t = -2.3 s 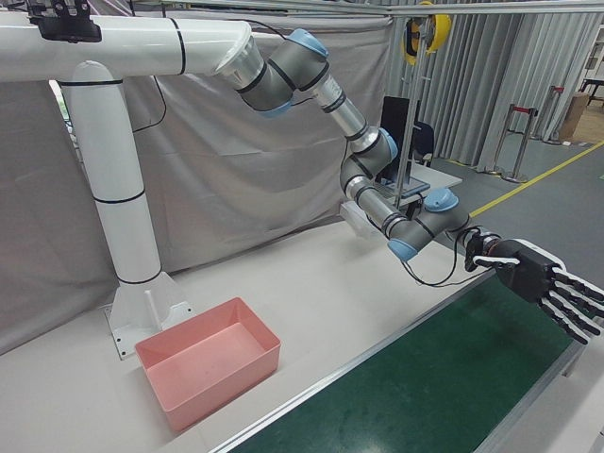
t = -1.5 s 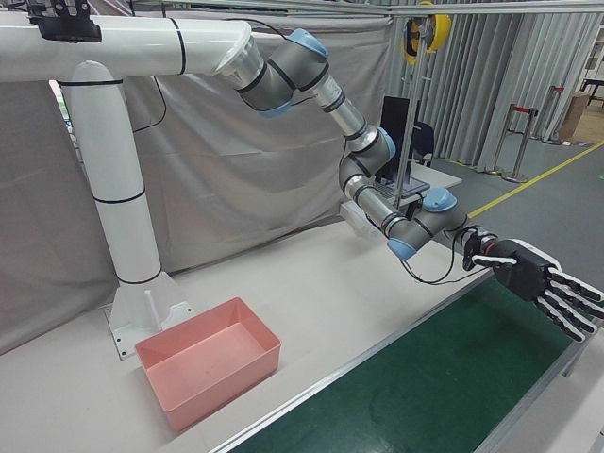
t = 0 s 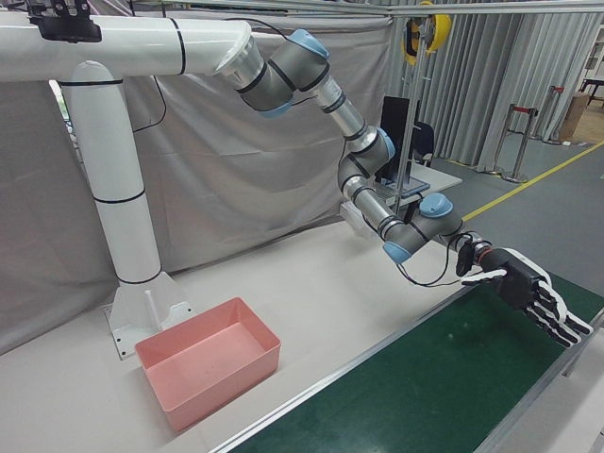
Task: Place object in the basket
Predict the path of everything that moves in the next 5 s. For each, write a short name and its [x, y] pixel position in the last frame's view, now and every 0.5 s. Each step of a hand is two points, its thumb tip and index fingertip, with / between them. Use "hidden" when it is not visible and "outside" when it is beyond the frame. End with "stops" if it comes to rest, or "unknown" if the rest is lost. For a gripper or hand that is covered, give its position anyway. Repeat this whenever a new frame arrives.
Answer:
iced tea bottle with yellow cap: hidden hidden hidden hidden hidden hidden hidden [217, 451] [232, 451] [262, 451] [291, 446]
five-fingered robot hand: [462, 280]/[591, 331] [463, 278]/[592, 330] [464, 276]/[593, 328] [465, 275]/[594, 327] [465, 275]/[594, 327] [466, 275]/[594, 327] [466, 275]/[595, 327] [465, 274]/[595, 326] [463, 274]/[592, 327] [458, 275]/[587, 329] [451, 280]/[579, 339]

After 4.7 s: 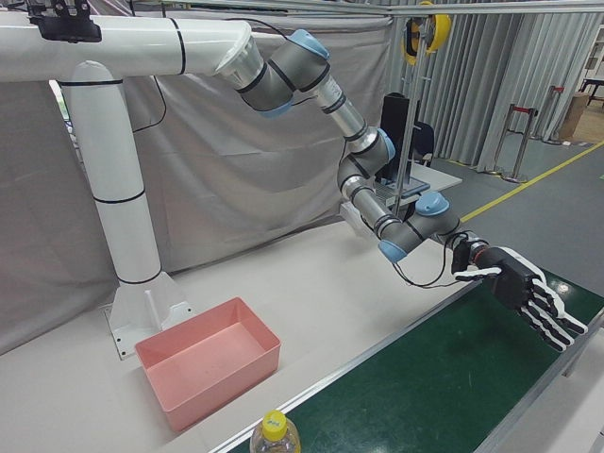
iced tea bottle with yellow cap: [276, 451] [303, 441] [327, 427] [348, 413] [370, 399] [389, 386] [406, 372] [422, 360] [437, 349] [448, 337] [452, 326]
five-fingered robot hand: [456, 276]/[585, 330] [448, 284]/[573, 345] [443, 286]/[570, 350] [441, 283]/[572, 347] [440, 280]/[575, 344] [436, 284]/[570, 349] [432, 292]/[560, 360] [426, 296]/[551, 367] [419, 299]/[542, 373] [418, 303]/[520, 368] [429, 308]/[468, 339]

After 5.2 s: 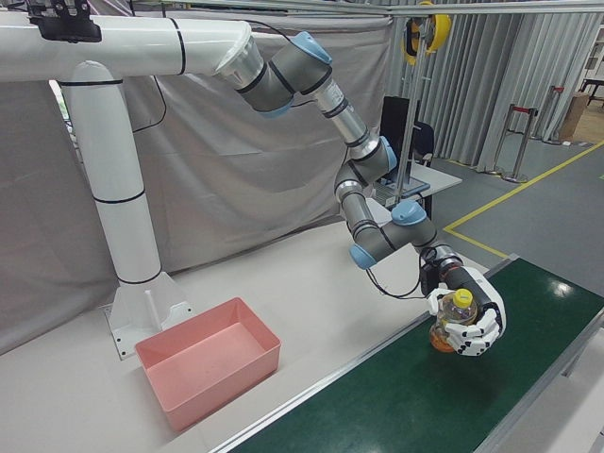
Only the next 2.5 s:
iced tea bottle with yellow cap: [453, 322] [393, 319] [334, 315] [276, 312] [234, 313] [209, 313]
five-fingered robot hand: [433, 310]/[447, 327] [373, 308]/[384, 326] [314, 305]/[320, 324] [256, 302]/[258, 323] [215, 298]/[216, 323] [191, 295]/[191, 323]

